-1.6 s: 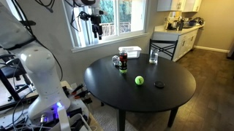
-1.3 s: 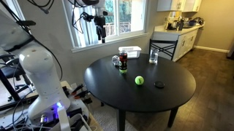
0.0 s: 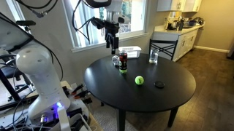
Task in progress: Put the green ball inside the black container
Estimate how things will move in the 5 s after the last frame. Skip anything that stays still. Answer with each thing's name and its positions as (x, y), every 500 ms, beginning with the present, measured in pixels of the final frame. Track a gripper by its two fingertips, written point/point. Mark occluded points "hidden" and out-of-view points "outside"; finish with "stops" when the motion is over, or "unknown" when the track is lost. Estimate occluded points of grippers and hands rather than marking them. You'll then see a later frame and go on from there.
gripper: (113, 54)/(108, 49) (122, 57)/(117, 51) (137, 62)/(131, 57) (144, 65)/(138, 61) (146, 69)/(139, 64) (146, 68)/(139, 64) (145, 75)/(139, 70) (146, 82)/(140, 77) stops

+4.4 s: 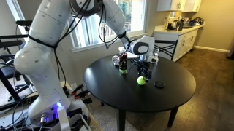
green tennis ball: (141, 81) (141, 80) (141, 77) (140, 74) (139, 67) (138, 59) (134, 54) (131, 49) (126, 48) (125, 48) (124, 48)
gripper: (146, 82)/(140, 77) (145, 82)/(139, 77) (144, 82)/(139, 78) (144, 77)/(139, 74) (143, 70)/(138, 66) (141, 60)/(135, 58) (137, 52)/(131, 51) (134, 49)/(128, 48) (129, 48)/(124, 48) (128, 48)/(122, 48) (127, 47)/(121, 48)

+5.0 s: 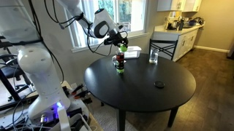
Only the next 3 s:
green tennis ball: (124, 48) (119, 47) (119, 50) (120, 54) stops

